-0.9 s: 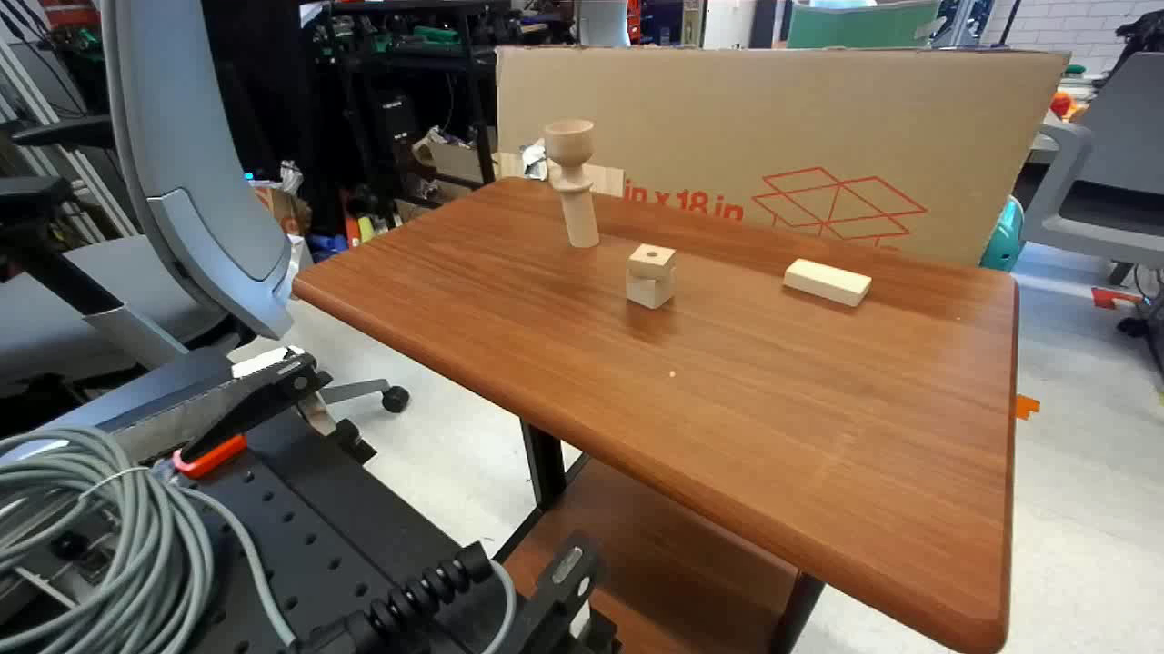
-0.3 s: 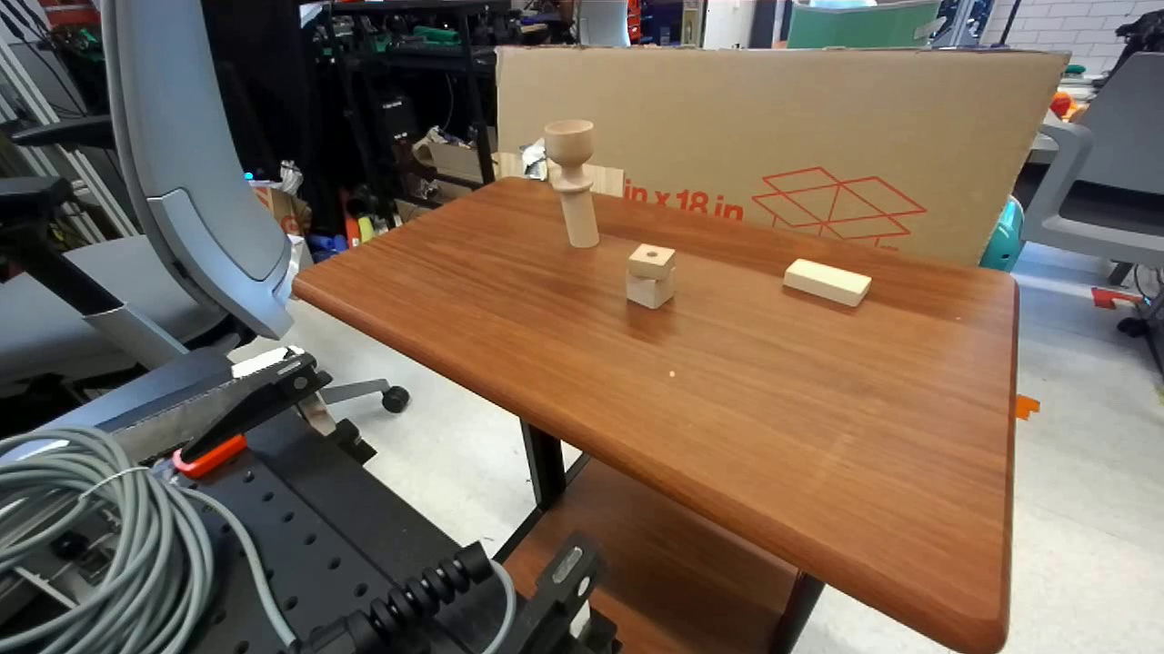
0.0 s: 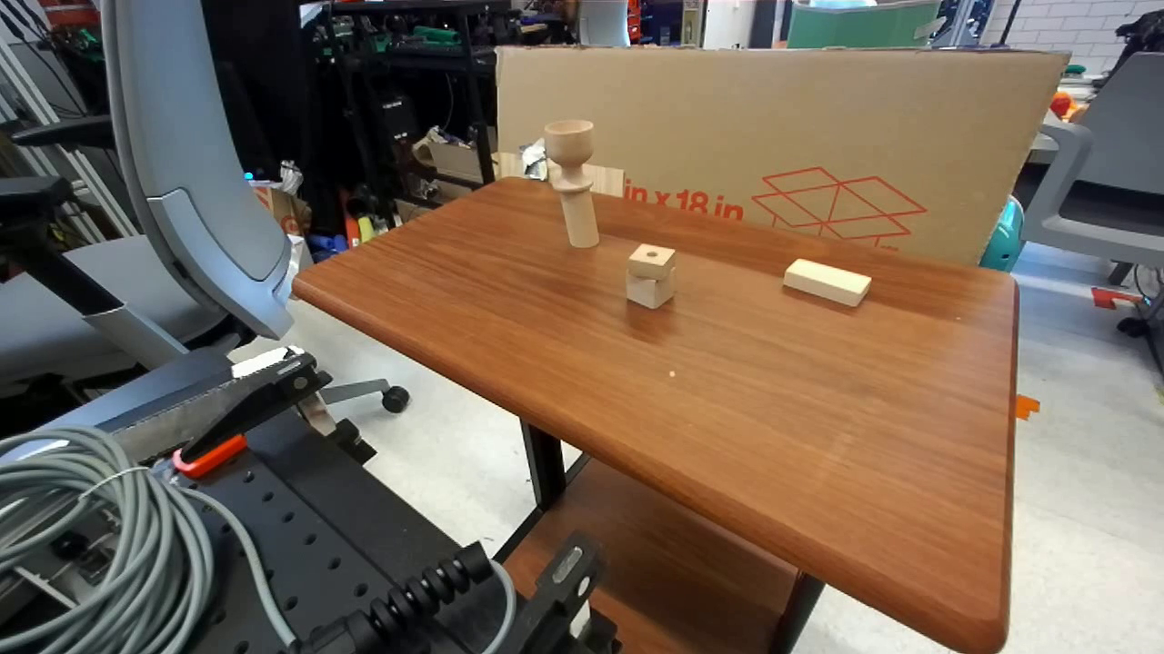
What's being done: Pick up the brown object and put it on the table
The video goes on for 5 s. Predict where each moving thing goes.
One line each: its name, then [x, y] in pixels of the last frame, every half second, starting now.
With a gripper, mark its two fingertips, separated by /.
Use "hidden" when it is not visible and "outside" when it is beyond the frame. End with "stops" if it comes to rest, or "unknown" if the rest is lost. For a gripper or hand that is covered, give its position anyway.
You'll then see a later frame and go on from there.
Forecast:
gripper: outside outside outside [641, 92]/[544, 76] [691, 202]/[593, 184] [704, 229]/[612, 210] [702, 252]/[614, 231] [701, 268]/[618, 247] [674, 280]/[635, 270] [669, 278]/[637, 270] [662, 277]/[630, 271]

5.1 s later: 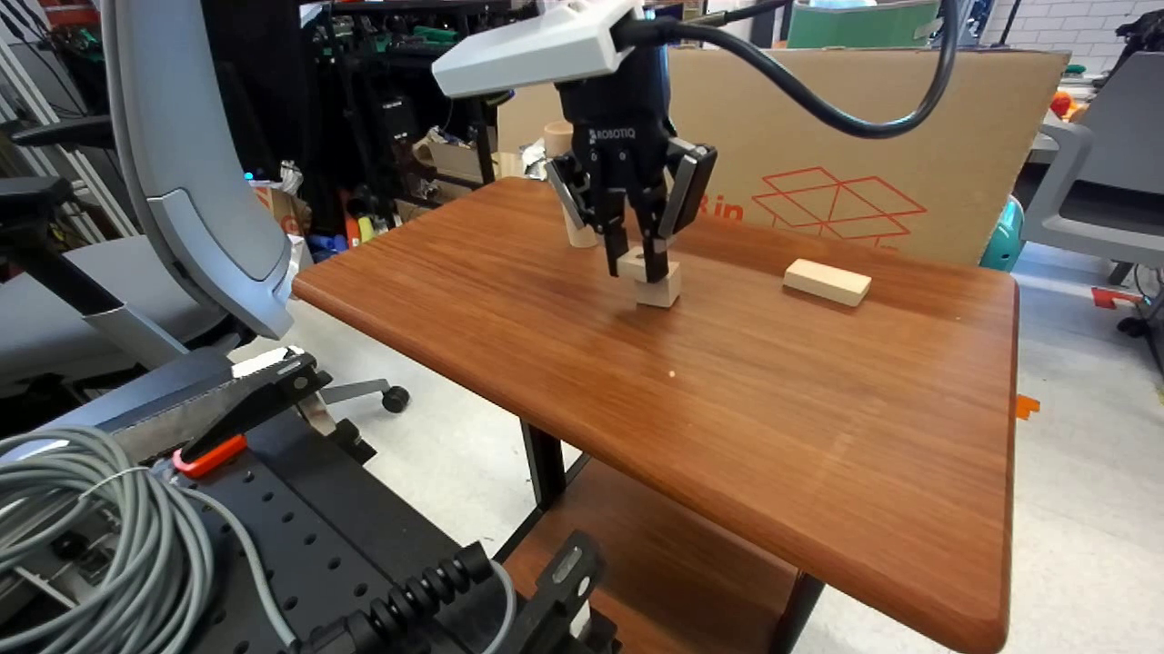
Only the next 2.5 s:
flat wooden block with hole: [638, 265] [589, 282] [538, 306] [520, 315] stops
gripper: [656, 278]/[624, 273] [603, 294]/[572, 290] [553, 321]/[522, 316] [535, 326]/[504, 322] [557, 318]/[483, 310] [590, 219]/[493, 218]

